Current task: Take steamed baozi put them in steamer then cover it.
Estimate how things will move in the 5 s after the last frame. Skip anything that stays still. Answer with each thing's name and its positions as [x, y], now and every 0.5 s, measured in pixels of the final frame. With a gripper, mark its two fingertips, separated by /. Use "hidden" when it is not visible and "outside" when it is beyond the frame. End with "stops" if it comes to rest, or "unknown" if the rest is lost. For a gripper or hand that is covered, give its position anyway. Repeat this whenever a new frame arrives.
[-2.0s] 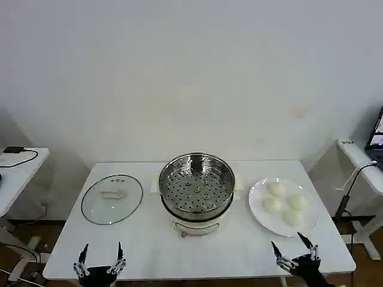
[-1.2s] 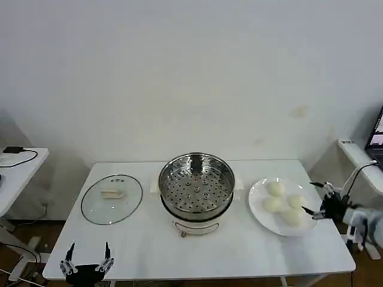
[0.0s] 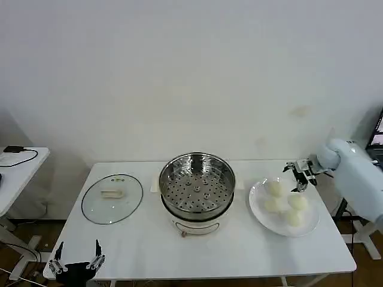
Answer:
white baozi: [276, 189] [276, 189] [276, 189] [276, 189] [278, 178] [257, 155] [219, 149] [195, 160] [194, 167] [193, 171] [194, 171]
robot's right gripper: [288, 192]/[282, 175] [285, 196]/[278, 180] [282, 197]/[276, 182] [280, 196]/[275, 186] [282, 186]/[277, 175] [263, 160]/[257, 148] [223, 153]/[213, 142] [202, 166]/[190, 158] [202, 170]/[189, 166] [203, 174]/[186, 169] [205, 166]/[187, 161]

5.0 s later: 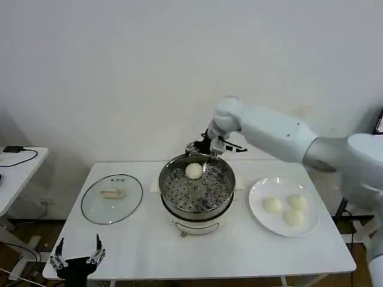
white baozi: [272, 205] [272, 205] [272, 205] [272, 205] [272, 205] [272, 205] [272, 205] [273, 201] [262, 169] [225, 162] [203, 165]
robot's left gripper: [68, 234]/[98, 230] [78, 229]/[108, 228] [95, 226]/[123, 228] [96, 224]/[124, 226] [87, 224]/[116, 226] [84, 224]/[113, 226] [84, 224]/[112, 225] [84, 223]/[113, 225] [87, 218]/[115, 220] [83, 216]/[112, 218] [79, 214]/[108, 215]
robot's right gripper: [205, 166]/[187, 161] [235, 157]/[218, 145] [279, 184]/[267, 167] [289, 209]/[280, 190] [283, 213]/[276, 195] [276, 214]/[270, 197] [274, 213]/[269, 201] [275, 208]/[271, 197] [263, 176]/[258, 164] [227, 164]/[223, 151] [192, 180]/[189, 167]

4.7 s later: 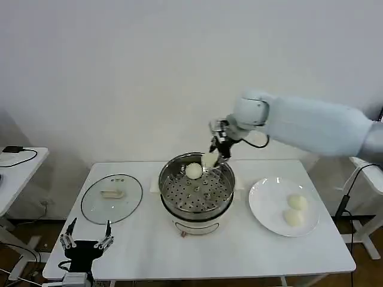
white baozi: [210, 160] [198, 168] [185, 176] [175, 183] stops
robot's left gripper: [80, 215]/[109, 216] [78, 213]/[107, 214] [76, 212]/[105, 213] [76, 212]/[106, 212] [82, 214]/[111, 215] [90, 217]/[118, 219] [92, 223]/[120, 225] [93, 226]/[120, 229] [89, 227]/[117, 230] stops
robot's right gripper: [211, 169]/[207, 156] [184, 186]/[182, 173] [176, 190]/[175, 178] [175, 191]/[174, 173] [194, 182]/[192, 164] [247, 182]/[243, 162] [284, 206]/[279, 186] [305, 223]/[298, 203] [301, 227]/[294, 208] [293, 227]/[287, 212] [295, 225]/[290, 213]

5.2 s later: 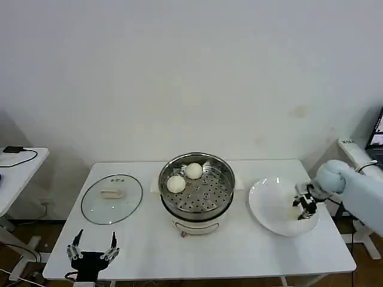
white baozi: [296, 212] [288, 171] [238, 148] [202, 172] [197, 192] [198, 199] stops
robot's left gripper: [87, 226]/[115, 228] [84, 223]/[112, 225] [79, 223]/[108, 224] [74, 224]/[103, 225] [72, 225]/[101, 225] [72, 224]/[101, 225] [73, 223]/[102, 224] [76, 219]/[105, 220] [85, 214]/[113, 217] [83, 215]/[111, 218] [82, 218]/[110, 220]
robot's right gripper: [296, 221]/[292, 209] [287, 180]/[283, 168] [238, 157]/[231, 145] [204, 181]/[194, 171] [201, 201]/[189, 193] [204, 212]/[188, 203] [209, 206]/[190, 196] [221, 178]/[206, 164] [274, 177]/[265, 159] [303, 198]/[297, 179] [306, 208]/[301, 191]

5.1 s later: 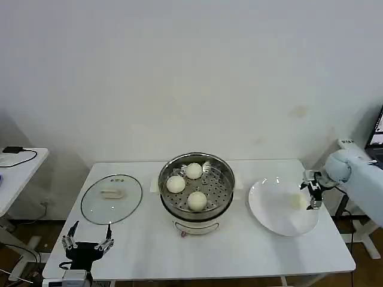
white baozi: [297, 202] [297, 202] [298, 200] [301, 189] [283, 166] [246, 158] [213, 167] [212, 176] [214, 179] stops
robot's left gripper: [82, 218]/[110, 220] [82, 218]/[110, 220] [82, 218]/[110, 220] [81, 217]/[109, 219] [83, 214]/[111, 216] [83, 211]/[111, 214] [82, 209]/[110, 212] stops
robot's right gripper: [305, 209]/[300, 192] [299, 210]/[295, 193] [298, 210]/[296, 197] [301, 205]/[298, 192] [289, 173]/[286, 160] [243, 163]/[239, 149] [212, 176]/[210, 162] [212, 185]/[211, 171] [213, 187]/[213, 174] [213, 190]/[213, 172] [210, 178]/[211, 159]

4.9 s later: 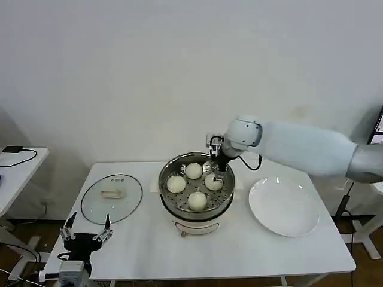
round glass lid: [112, 199] [112, 199] [112, 199] [112, 199] [112, 199] [112, 199] [112, 199] [112, 199] [113, 198] [108, 193] [95, 187]
robot's left gripper: [80, 209]/[108, 210] [83, 211]/[111, 212] [83, 213]/[111, 214] [83, 206]/[108, 212] [102, 192]/[115, 204] [109, 184]/[116, 196] [107, 178]/[112, 191] [110, 177]/[112, 183] [113, 182]/[113, 182] [109, 179]/[109, 179] [94, 169]/[94, 169]
robot's right gripper: [211, 181]/[212, 162] [208, 167]/[212, 147] [208, 149]/[222, 131] [272, 162]/[295, 155] [313, 197]/[340, 196] [326, 212]/[354, 213] [330, 217]/[359, 219] [333, 218]/[361, 221] [335, 217]/[364, 220] [331, 214]/[360, 217] [321, 214]/[349, 215]

